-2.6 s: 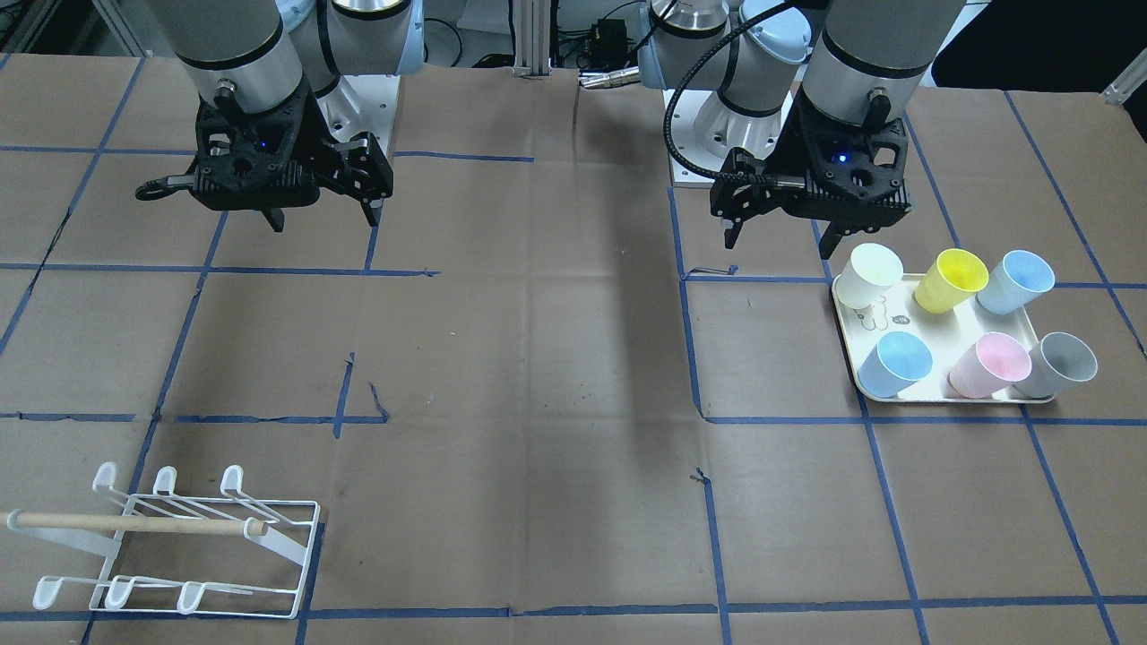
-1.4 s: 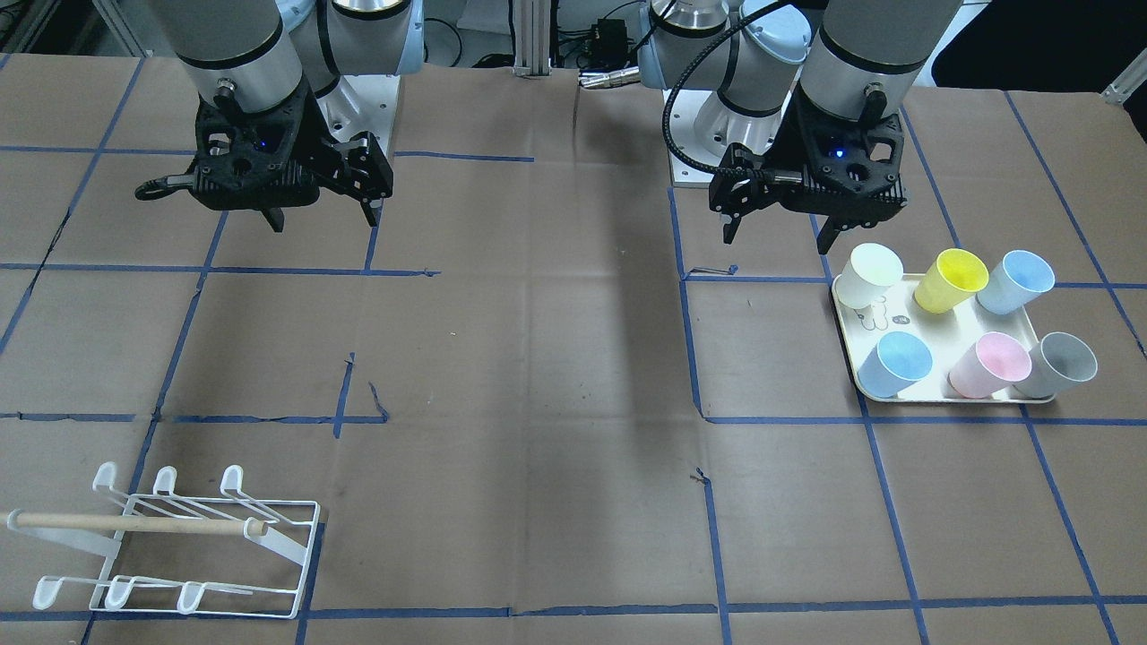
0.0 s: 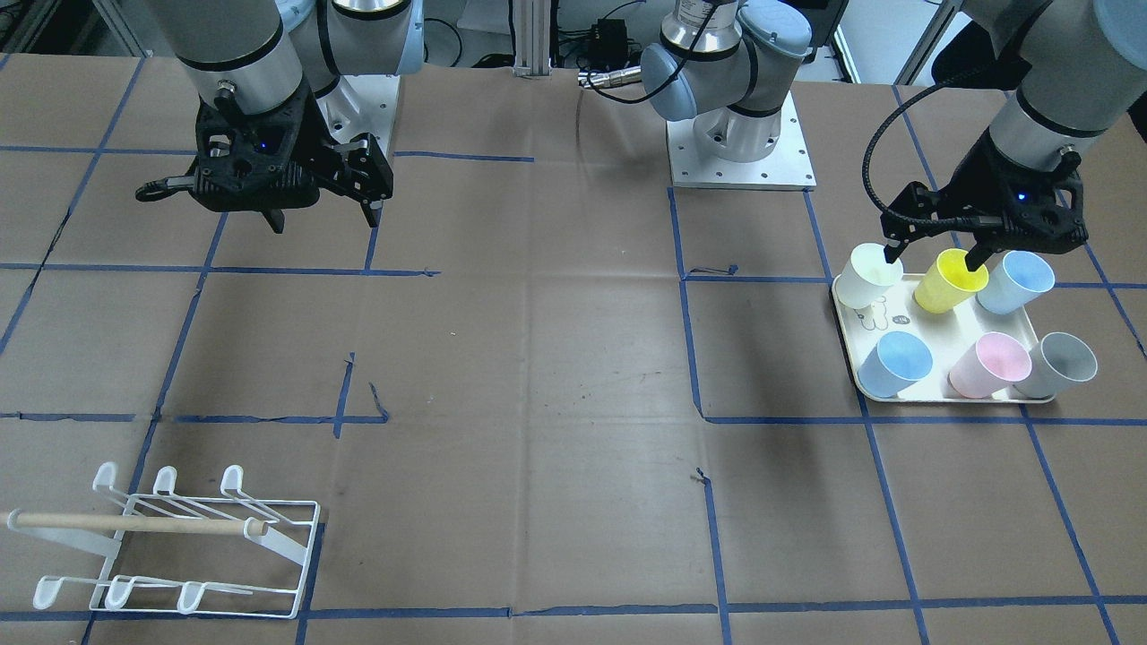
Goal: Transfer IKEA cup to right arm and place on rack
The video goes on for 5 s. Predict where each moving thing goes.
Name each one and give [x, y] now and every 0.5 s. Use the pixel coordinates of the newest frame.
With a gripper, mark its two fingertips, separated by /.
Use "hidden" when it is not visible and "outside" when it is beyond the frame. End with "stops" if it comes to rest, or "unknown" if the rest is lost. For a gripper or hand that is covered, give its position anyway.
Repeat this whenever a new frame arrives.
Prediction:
light blue cup: [894, 364] [894, 364] [894, 364] [894, 364] [894, 364] [898, 363] [921, 361] [919, 361] [910, 361] [887, 363] [803, 371]
robot's left gripper: [963, 265]/[889, 258] [955, 301]/[885, 295] [922, 332]/[858, 327] [908, 344]/[846, 338] [905, 353]/[845, 348] [902, 355]/[859, 352] [903, 346]/[901, 346] [923, 326]/[921, 326] [928, 321]/[927, 321] [875, 333]/[874, 332] [798, 337]/[796, 335]
robot's right gripper: [371, 221]/[287, 226] [372, 222]/[288, 227] [372, 225]/[288, 230] [372, 226]/[288, 231] [372, 227]/[288, 232] [371, 227]/[287, 232] [372, 228]/[288, 233] [372, 231]/[288, 236] [361, 247]/[271, 252] [378, 303]/[290, 306] [417, 324]/[371, 328]

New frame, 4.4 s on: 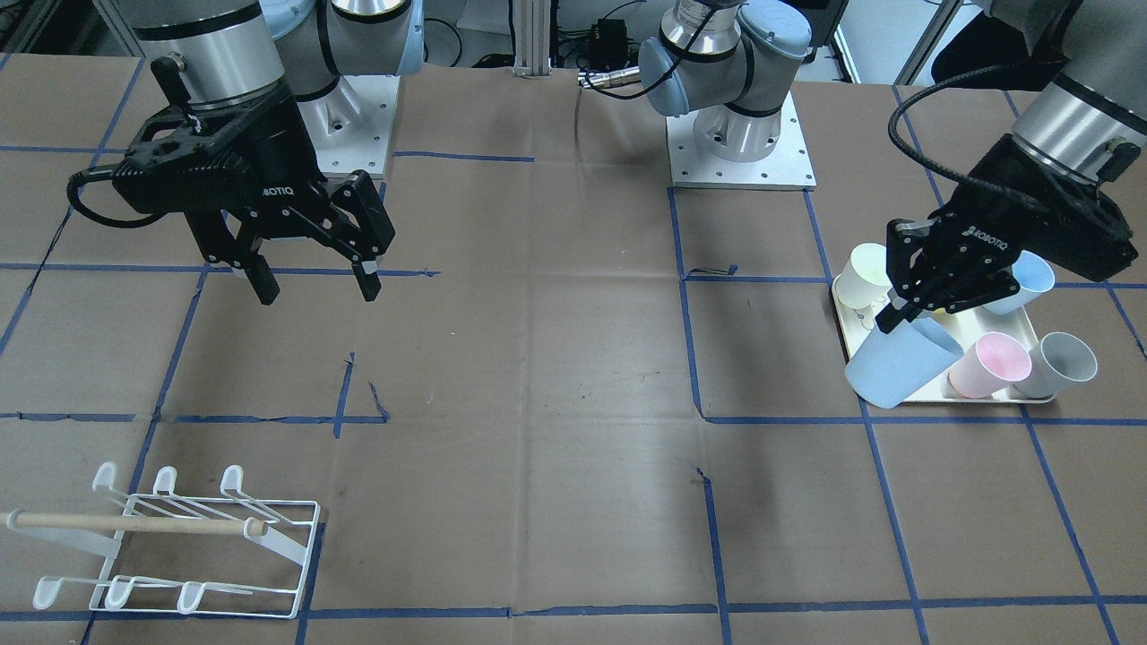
light blue cup: [901, 362] [817, 369] [739, 368] [666, 361] [625, 352] [590, 343] [554, 334] [542, 330] stops
robot's left gripper: [884, 330]/[882, 329] [817, 341]/[815, 339] [713, 323]/[711, 322] [657, 318]/[656, 316] [596, 309]/[595, 307] [572, 308]/[570, 306] [555, 298]/[553, 296] [541, 290]/[540, 288] stops
robot's right gripper: [371, 293]/[279, 297] [412, 326]/[357, 328] [443, 299]/[433, 308] [449, 311]/[455, 327] [469, 330]/[472, 343] [491, 325]/[497, 336] [492, 324]/[504, 338] [507, 329]/[508, 348] [522, 327]/[519, 348] [528, 336]/[524, 356] [530, 343]/[527, 359]

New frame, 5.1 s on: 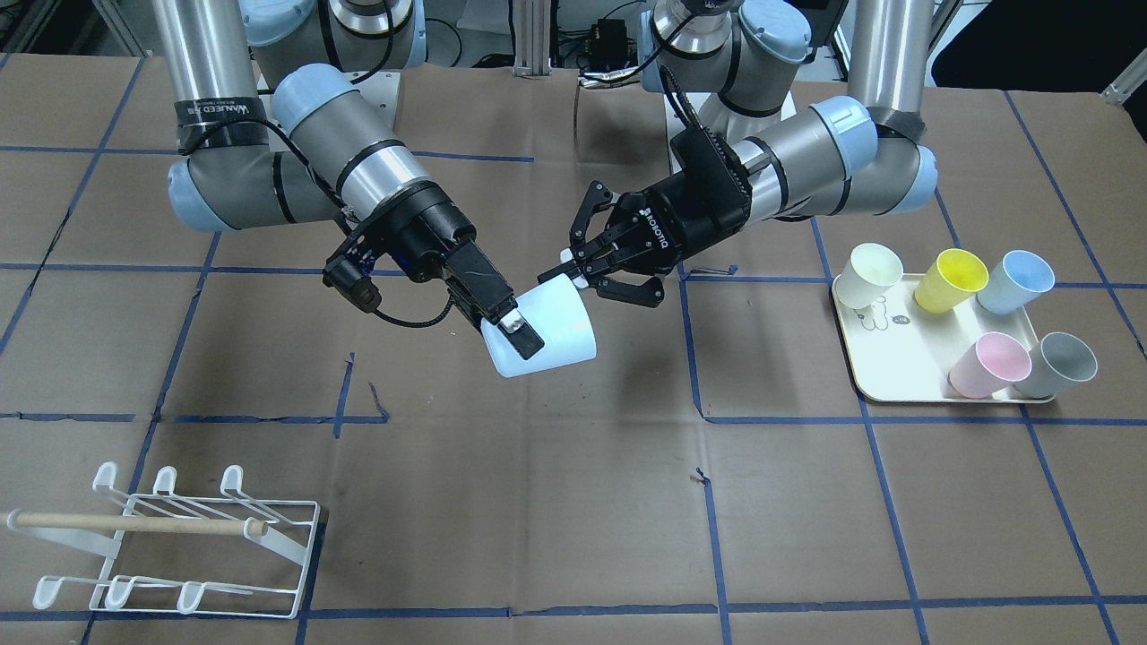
light blue cup: [541, 328] [543, 326] [545, 325] [507, 340] [417, 377] [326, 414] [249, 456] [202, 513] [155, 570] [144, 599] [176, 597]
robot's left gripper: [541, 289]/[540, 287] [542, 291]/[540, 286] [562, 320]/[540, 283] [600, 328]/[556, 258] [691, 314]/[646, 235] [767, 377]/[706, 308] [792, 438]/[721, 399] [778, 417]/[701, 405] [787, 309]/[709, 307] [832, 258]/[747, 259] [843, 254]/[758, 254]
robot's right gripper: [533, 345]/[530, 360] [538, 348]/[534, 359] [539, 347]/[535, 358] [543, 344]/[538, 355] [512, 360]/[511, 372] [339, 419]/[343, 439] [232, 462]/[188, 489] [132, 554]/[64, 563] [131, 613]/[56, 622] [168, 624]/[95, 635] [199, 613]/[130, 624]

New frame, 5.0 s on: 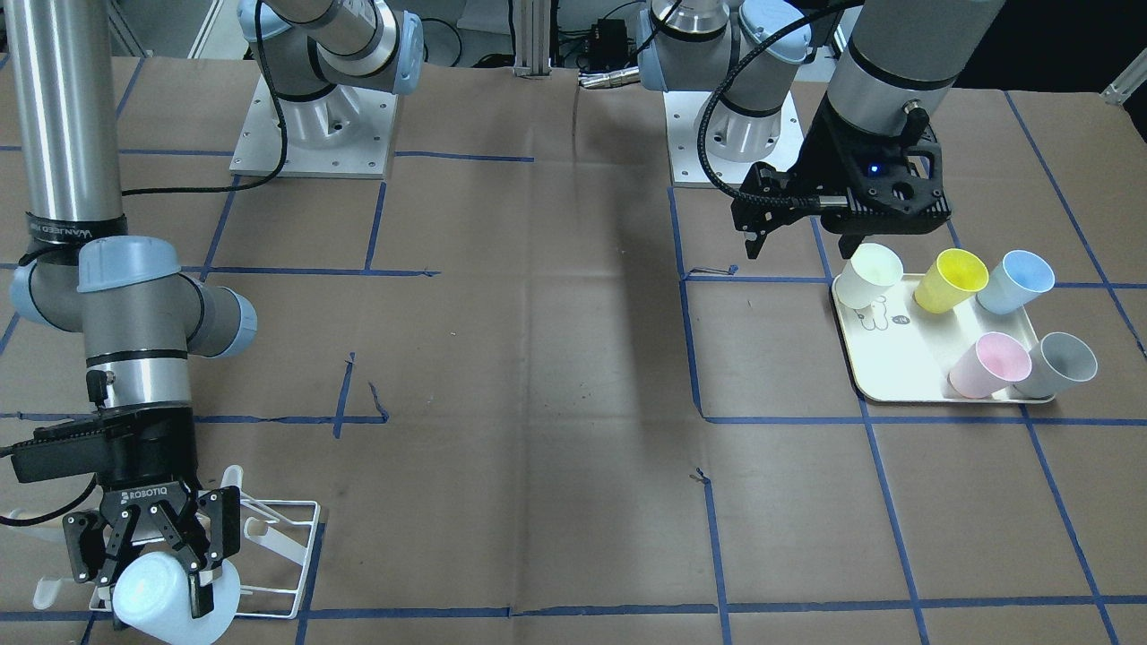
light blue cup: [176, 597] [200, 601] [216, 604] [211, 605] stops
white cup: [869, 276] [869, 276] [869, 276] [869, 276] [869, 276] [869, 276] [869, 276] [882, 274] [911, 270] [940, 267] [957, 303]
robot's left gripper: [841, 254]/[757, 254] [910, 237]/[834, 234] [935, 206]/[870, 202] [931, 209]/[869, 204] [899, 236]/[842, 233] [874, 255]/[819, 253] [877, 263]/[822, 262] [871, 263]/[834, 263] [865, 262]/[862, 262] [908, 247]/[907, 247] [978, 279]/[976, 279]
robot's right gripper: [198, 613]/[129, 625] [204, 608]/[136, 620] [214, 595]/[118, 612] [205, 595]/[106, 612] [211, 549]/[96, 574] [268, 444]/[179, 474] [380, 375]/[342, 403] [403, 361]/[390, 387] [406, 376]/[395, 398] stops

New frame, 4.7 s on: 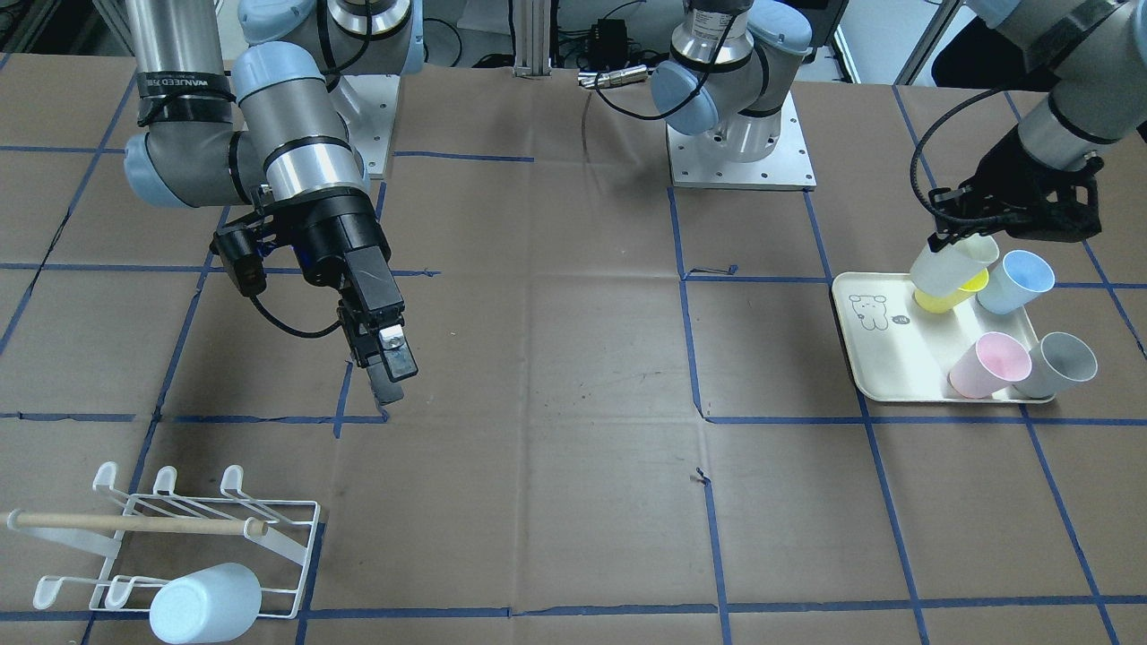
white cup: [952, 265] [961, 327] [940, 370] [844, 365] [749, 360] [660, 355] [610, 345] [560, 335] [540, 331] stops
robot's left gripper: [936, 248]/[934, 248] [981, 308]/[980, 308] [923, 331]/[921, 329] [823, 335]/[821, 333] [739, 338]/[738, 336] [654, 315]/[653, 313] [588, 295]/[587, 293] [546, 298]/[545, 296] stops
robot's right gripper: [403, 377]/[394, 398] [401, 376]/[391, 398] [399, 378]/[390, 400] [397, 378]/[389, 399] [398, 379]/[389, 400] [399, 383]/[394, 401] [415, 377]/[420, 392] [454, 360]/[465, 369] [465, 361]/[474, 366] stops

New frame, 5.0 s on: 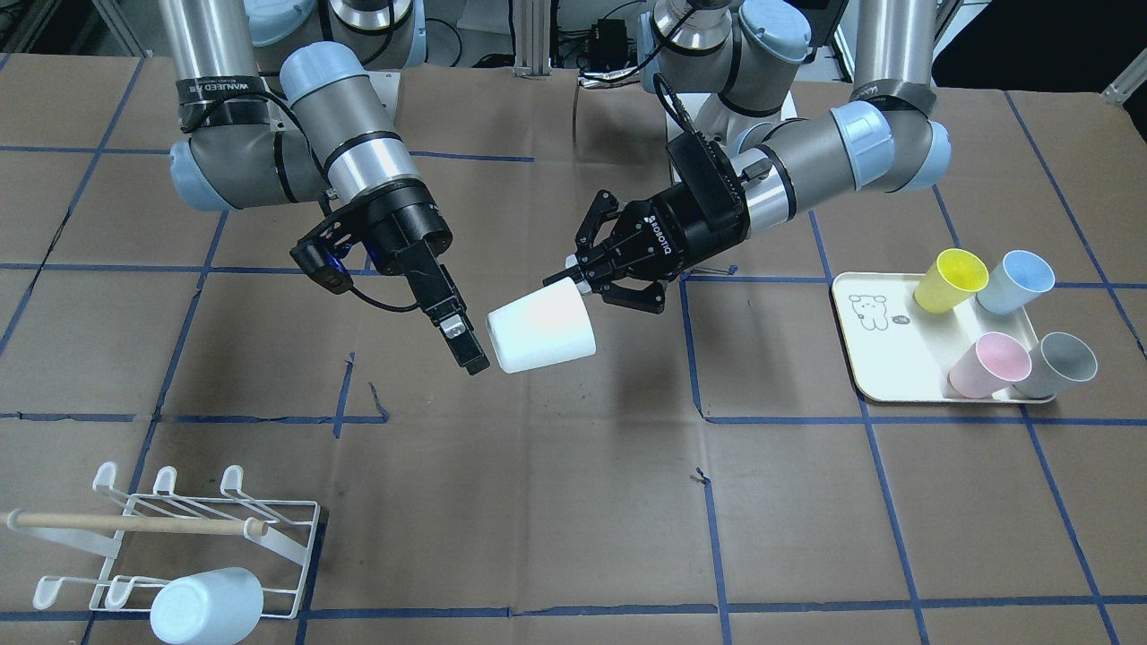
white cup: [541, 328] [544, 325] [545, 323] [545, 322] [544, 320] [542, 319] [540, 319] [539, 318] [537, 317] [475, 340] [342, 388]
robot's left gripper: [546, 293]/[545, 291] [546, 292]/[545, 290] [547, 289]/[546, 288] [546, 288]/[545, 286] [546, 287]/[545, 285] [546, 287]/[545, 285] [547, 288]/[546, 286] [553, 299]/[542, 276] [577, 314]/[545, 253] [696, 318]/[649, 236] [757, 358]/[697, 280]
robot's right gripper: [472, 359]/[481, 367] [494, 351]/[500, 359] [522, 350]/[524, 359] [537, 353]/[539, 361] [539, 350]/[540, 357] [539, 344]/[540, 352] [544, 351]/[543, 357] [547, 350]/[545, 357] [545, 351]/[543, 357] [516, 366]/[518, 372] [394, 414]/[392, 425]

